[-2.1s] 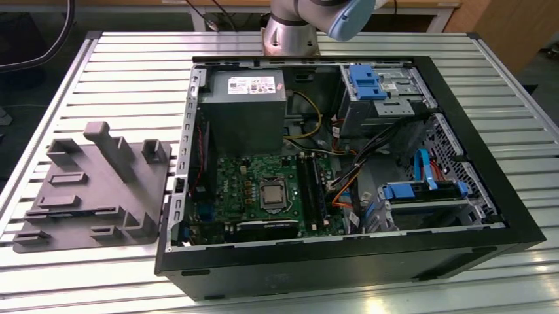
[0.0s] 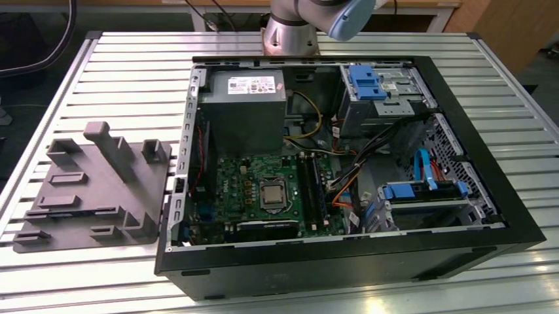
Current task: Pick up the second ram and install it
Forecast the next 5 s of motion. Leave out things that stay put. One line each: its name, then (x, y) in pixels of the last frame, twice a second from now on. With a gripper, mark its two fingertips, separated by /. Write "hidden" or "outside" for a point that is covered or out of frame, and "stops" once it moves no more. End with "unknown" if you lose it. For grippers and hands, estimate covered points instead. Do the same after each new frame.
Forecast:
gripper: outside (1, 155)/(0, 155) (3, 156)/(3, 156) (6, 157)/(5, 157) (9, 158)/(8, 158) (12, 160)/(12, 160) (15, 161)/(15, 161) (18, 163)/(17, 163) stops

